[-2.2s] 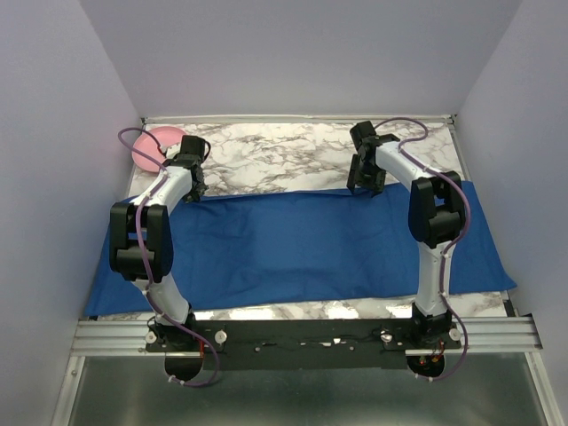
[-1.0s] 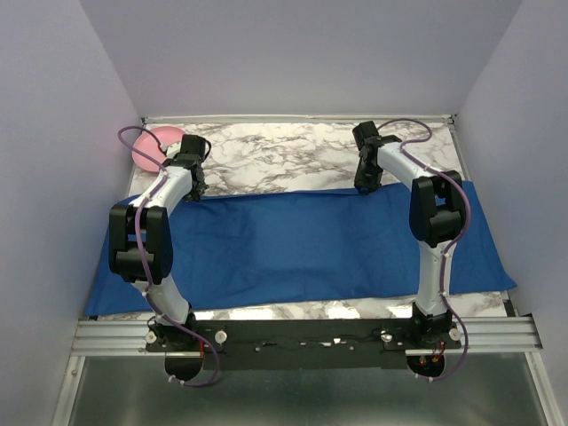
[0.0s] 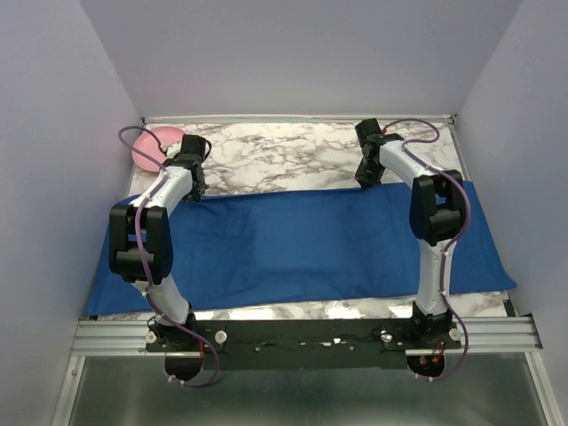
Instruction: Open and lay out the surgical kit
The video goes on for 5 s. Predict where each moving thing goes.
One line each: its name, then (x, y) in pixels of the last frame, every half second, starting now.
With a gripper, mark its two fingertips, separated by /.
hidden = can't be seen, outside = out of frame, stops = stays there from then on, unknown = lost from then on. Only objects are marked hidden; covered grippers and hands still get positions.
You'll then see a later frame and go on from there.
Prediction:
blue surgical drape: (299, 248) (299, 248) (299, 248) (299, 248) (297, 248) (296, 248) (299, 248) (299, 259) stops
robot's left gripper: (192, 197)/(192, 197) (189, 194)/(189, 194) (190, 211)/(190, 211) (188, 208)/(188, 208) (178, 215)/(178, 215) (164, 245)/(164, 245) (160, 277)/(160, 277) (154, 293)/(171, 285) (164, 277)/(190, 261) (185, 240)/(211, 224) (193, 216)/(219, 207)
robot's right gripper: (365, 187)/(365, 187) (372, 189)/(372, 189) (372, 209)/(372, 209) (375, 199)/(375, 199) (385, 201)/(385, 201) (401, 229)/(401, 229) (415, 281)/(415, 281) (409, 302)/(419, 300) (389, 276)/(411, 277) (367, 224)/(393, 228) (385, 211)/(411, 218)

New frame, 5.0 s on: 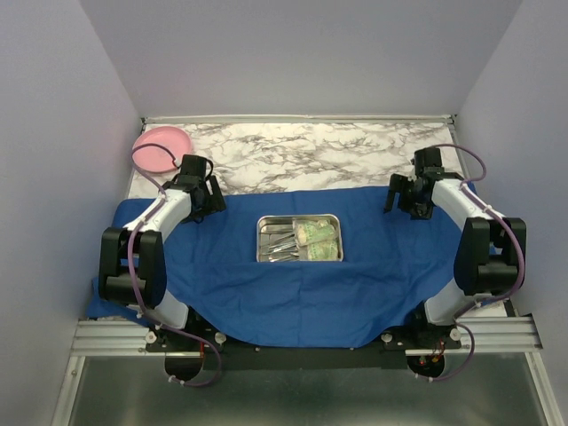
blue surgical drape: (299, 261) (299, 261) (299, 261) (300, 259) (299, 251) (301, 231) (304, 208) stops
metal tray with instruments and packets: (300, 239) (300, 239) (300, 239) (300, 239) (297, 230) (297, 208) (296, 184) stops
pink plate: (162, 148) (162, 148) (162, 148) (162, 148) (162, 148) (163, 139) (164, 128) stops
robot's left gripper: (193, 217)/(219, 209) (194, 224)/(218, 217) (198, 222)/(214, 218) (205, 219)/(207, 218) (206, 209)/(206, 209) (208, 182)/(208, 182) (209, 167)/(209, 167) (193, 167)/(209, 160) (161, 139)/(180, 121) (162, 154)/(173, 132) (163, 149)/(172, 127)
robot's right gripper: (386, 211)/(411, 217) (384, 214)/(408, 220) (392, 216)/(406, 219) (400, 217)/(400, 217) (398, 210)/(398, 210) (394, 180)/(394, 180) (391, 166)/(391, 166) (389, 155)/(403, 157) (383, 154)/(408, 161) (376, 179)/(400, 187) (376, 178)/(400, 186)

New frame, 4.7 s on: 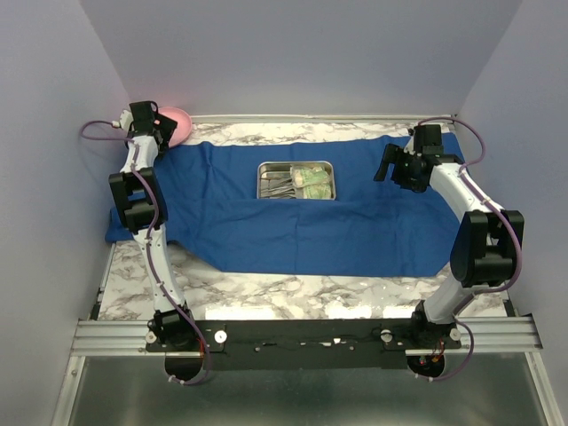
pink plate: (164, 128) (165, 128) (166, 129) (166, 128) (166, 140) (167, 157) (173, 171) (175, 182) (175, 186) stops
robot's left gripper: (162, 150)/(172, 128) (161, 136)/(171, 114) (153, 124)/(169, 104) (158, 143)/(177, 128) (160, 161)/(182, 148) (164, 180)/(187, 169) (170, 199)/(194, 188) (173, 210)/(196, 198) (167, 206)/(192, 193) (171, 198)/(200, 188) (169, 213)/(199, 201)
robot's right gripper: (376, 178)/(400, 186) (375, 178)/(399, 185) (374, 179)/(398, 186) (372, 182)/(396, 188) (371, 184)/(394, 190) (370, 185)/(393, 192) (369, 185)/(392, 192) (371, 186)/(395, 193) (358, 193)/(382, 196) (303, 241)/(323, 227) (292, 267)/(307, 254)

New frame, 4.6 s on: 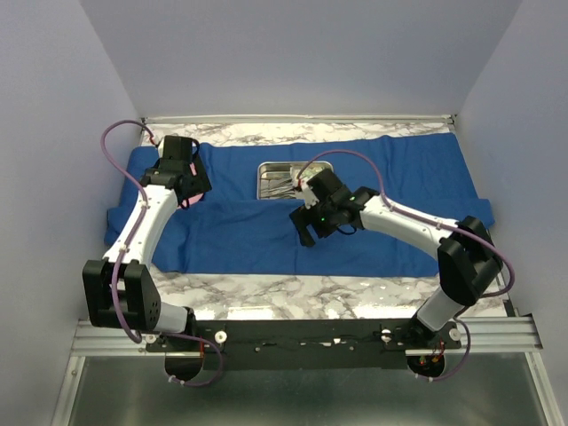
blue surgical drape: (301, 209) (301, 210) (302, 212) (299, 227) (297, 236) (297, 236) (297, 236) (297, 236) (298, 236) (298, 231) (298, 210)
metal tray with instruments and packets: (296, 183) (296, 183) (296, 183) (296, 183) (296, 183) (296, 183) (296, 183) (296, 183) (295, 183) (294, 179) (294, 160)
pink plate: (175, 187) (175, 187) (175, 187) (174, 188) (174, 188) (174, 188) (174, 188) (174, 188) (176, 186) (180, 181) (183, 163)
robot's left gripper: (171, 198)/(200, 188) (169, 213)/(199, 201) (167, 216)/(197, 204) (166, 219)/(196, 207) (167, 224)/(197, 212) (183, 218)/(212, 208) (207, 198)/(233, 190) (215, 207)/(240, 203) (221, 209)/(232, 207) (228, 202)/(228, 202) (229, 179)/(229, 179)
robot's right gripper: (303, 241)/(323, 227) (292, 267)/(307, 254) (294, 272)/(294, 272) (308, 327)/(308, 327) (312, 339)/(318, 324) (332, 236)/(355, 231) (373, 200)/(396, 205) (366, 205)/(386, 209) (369, 207)/(373, 208) (371, 205)/(371, 205) (370, 175)/(370, 175)

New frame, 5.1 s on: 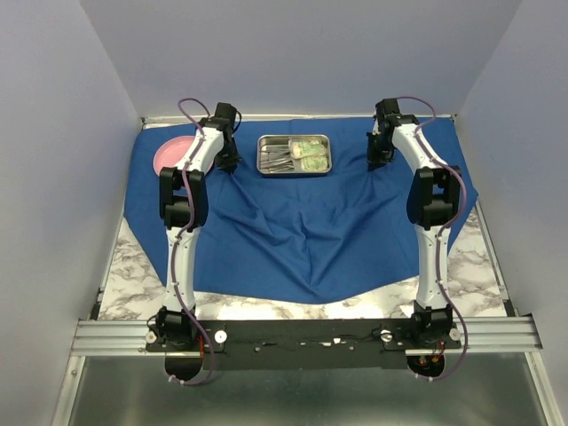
blue surgical drape: (298, 205) (299, 200) (299, 196) stops
pink plate: (184, 159) (186, 152) (188, 147) stops
robot's left gripper: (230, 173)/(230, 173) (232, 162)/(232, 162) (224, 162)/(237, 156) (184, 174)/(208, 159) (145, 247)/(162, 224) (157, 231)/(157, 231) (133, 211)/(141, 206) (169, 192)/(190, 187) (132, 251)/(144, 234) (128, 254)/(135, 240) (130, 253)/(135, 242)
robot's right gripper: (370, 169)/(370, 169) (370, 163)/(370, 163) (368, 160)/(379, 160) (377, 153)/(402, 158) (380, 190)/(406, 198) (379, 189)/(405, 197) (378, 189)/(404, 197) (373, 191)/(398, 198) (368, 189)/(392, 196) (367, 192)/(391, 199) (366, 195)/(390, 201)

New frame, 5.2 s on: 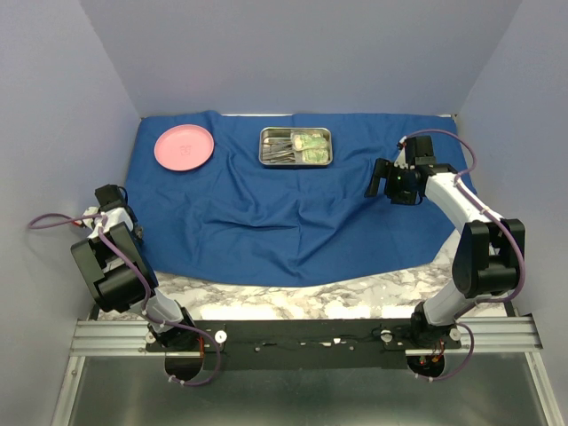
blue surgical drape: (296, 196) (295, 197) (288, 203) (283, 206) (282, 207) (282, 207) (277, 205) (270, 204) (266, 203) stops
robot's left gripper: (132, 250)/(133, 248) (107, 253)/(107, 253) (88, 273)/(88, 273) (77, 260)/(93, 240) (152, 206)/(179, 192) (172, 215)/(200, 206) (175, 211)/(203, 203) stops
robot's right gripper: (366, 195)/(390, 201) (365, 196)/(389, 203) (365, 196)/(389, 203) (378, 193)/(404, 201) (431, 212)/(452, 231) (430, 224)/(444, 241) (433, 228)/(433, 228) (386, 185)/(395, 184) (399, 186)/(418, 192) (423, 187)/(435, 203) (422, 193)/(426, 199)

